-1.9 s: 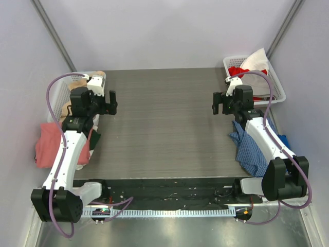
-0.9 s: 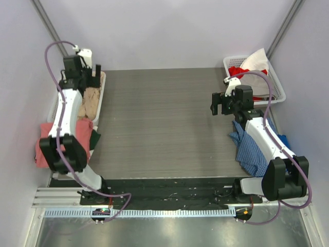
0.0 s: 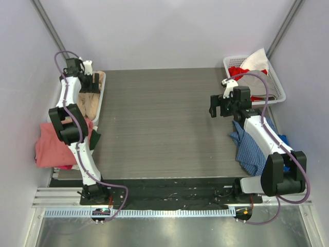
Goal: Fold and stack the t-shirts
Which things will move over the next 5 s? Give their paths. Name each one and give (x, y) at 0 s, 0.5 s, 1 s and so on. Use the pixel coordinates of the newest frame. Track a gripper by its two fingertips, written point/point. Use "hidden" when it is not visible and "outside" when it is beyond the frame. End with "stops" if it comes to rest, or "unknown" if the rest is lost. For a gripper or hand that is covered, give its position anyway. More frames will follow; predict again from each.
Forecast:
tan t-shirt: (84, 97) (84, 97) (91, 79) (107, 72) (140, 84) (159, 95) (154, 107) (146, 108) (143, 107) stops
robot's left gripper: (87, 92)/(99, 92) (94, 96)/(99, 96) (95, 87)/(95, 87) (99, 47)/(99, 47) (140, 57)/(140, 57) (165, 69)/(165, 69) (149, 87)/(149, 87) (129, 81)/(134, 85) (117, 81)/(133, 91) (114, 109)/(128, 120) (113, 112)/(127, 122)
robot's right gripper: (211, 111)/(226, 108) (210, 111)/(226, 108) (210, 112)/(225, 109) (209, 113)/(224, 109) (209, 113)/(224, 109) (209, 114)/(224, 110) (209, 114)/(224, 111) (208, 115)/(223, 111) (184, 132)/(194, 122) (170, 126)/(176, 116) (161, 132)/(165, 123)

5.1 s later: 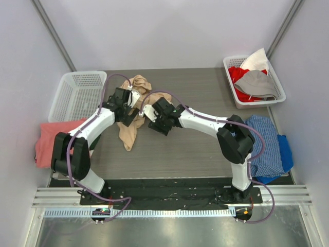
tan t-shirt: (141, 105) (141, 105) (141, 105) (141, 105) (141, 105) (141, 105) (149, 107) (164, 104) (173, 102) (171, 103) (163, 99)
robot's left gripper: (112, 112)/(126, 121) (111, 111)/(126, 120) (115, 118)/(130, 127) (121, 135)/(134, 146) (124, 142)/(133, 149) (130, 145)/(130, 146) (125, 118)/(125, 118) (107, 101)/(107, 101) (111, 94)/(111, 94) (126, 84)/(126, 84) (126, 68)/(127, 68)
robot's right gripper: (162, 132)/(165, 123) (164, 129)/(167, 121) (166, 123)/(166, 122) (167, 122)/(167, 122) (170, 123)/(170, 123) (172, 123)/(172, 123) (184, 116)/(184, 116) (216, 93)/(216, 93) (215, 88)/(215, 88) (209, 96)/(209, 96) (201, 102)/(212, 93)

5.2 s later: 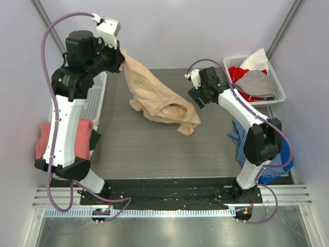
tan t-shirt: (160, 98) (151, 115) (158, 120) (154, 121) (154, 121) (154, 121) (154, 121) (154, 121) (154, 121) (156, 119) (160, 119)
robot's left gripper: (125, 57)/(125, 57) (173, 81)/(173, 81) (196, 100)/(200, 104) (170, 100)/(181, 112) (141, 88)/(155, 97) (138, 95)/(151, 104) (128, 93)/(142, 101) (124, 93)/(138, 100) (108, 105)/(122, 112) (118, 101)/(128, 107) (122, 104)/(130, 110)
robot's right gripper: (201, 103)/(211, 94) (211, 96)/(224, 87) (229, 91)/(244, 84) (220, 99)/(234, 92) (195, 105)/(206, 100) (187, 103)/(197, 100) (185, 109)/(193, 106) (186, 110)/(187, 110) (193, 109)/(193, 109) (201, 99)/(201, 99) (210, 100)/(210, 100)

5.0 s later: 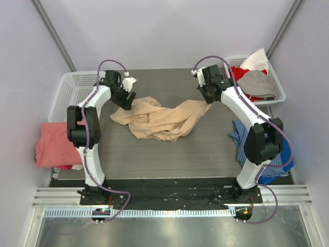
tan t-shirt: (160, 119) (161, 118) (161, 119) (161, 119) (161, 119) (161, 119) (161, 119) (161, 119) (162, 116) (163, 105) (166, 81)
robot's left gripper: (121, 103)/(130, 109) (123, 110)/(129, 114) (123, 107)/(130, 111) (119, 97)/(126, 101) (122, 102)/(128, 105) (123, 103)/(129, 106) (123, 107)/(130, 110) (129, 106)/(130, 107) (128, 101)/(128, 101) (118, 80)/(118, 80) (108, 56)/(108, 56)
robot's right gripper: (210, 100)/(210, 100) (212, 100)/(212, 100) (213, 103)/(213, 103) (214, 106)/(214, 106) (215, 108)/(215, 108) (215, 109)/(215, 109) (215, 110)/(215, 110) (215, 110)/(215, 110) (216, 104)/(216, 104) (223, 86)/(223, 86) (241, 51)/(241, 51)

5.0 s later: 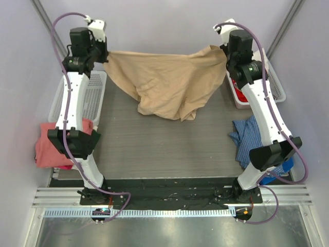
tan t-shirt: (167, 81) (164, 64) (168, 67) (172, 69) (167, 80) (171, 59) (172, 64) (174, 79) (169, 62) (167, 52) (171, 79)
robot's left gripper: (107, 53)/(107, 53) (97, 27)/(97, 27) (94, 28)/(94, 28) (78, 32)/(78, 32) (86, 27)/(86, 27) (94, 24)/(94, 24) (84, 30)/(84, 30) (101, 61)/(101, 61) (98, 27)/(98, 27) (85, 22)/(85, 22) (76, 41)/(76, 41)
robot's right gripper: (242, 50)/(242, 50) (255, 21)/(255, 21) (263, 13)/(263, 13) (296, 7)/(296, 7) (279, 5)/(279, 5) (259, 1)/(259, 1) (273, 14)/(273, 14) (257, 45)/(257, 45) (252, 17)/(252, 17) (266, 11)/(266, 11) (287, 28)/(287, 28)

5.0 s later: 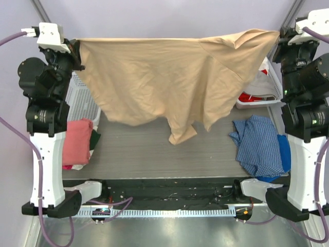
tan t-shirt: (171, 79) (164, 80) (171, 44) (175, 55) (175, 100) (178, 116) (170, 126) (169, 131) (168, 135) (166, 139) (166, 140)
robot's left gripper: (76, 40)/(76, 40) (83, 23)/(83, 23) (82, 1)/(82, 1) (85, 33)/(85, 33) (102, 69)/(102, 69) (107, 106)/(107, 106) (109, 133)/(109, 133) (112, 143)/(112, 143) (107, 144)/(111, 150) (113, 119)/(121, 125) (121, 99)/(130, 104)
robot's right gripper: (287, 26)/(287, 26) (276, 14)/(276, 14) outside (284, 23)/(284, 23) (257, 60)/(257, 60) (243, 93)/(243, 93) (226, 130)/(226, 130) (226, 144)/(226, 144) (225, 151)/(230, 143) (216, 124)/(223, 118) (204, 100)/(212, 95)

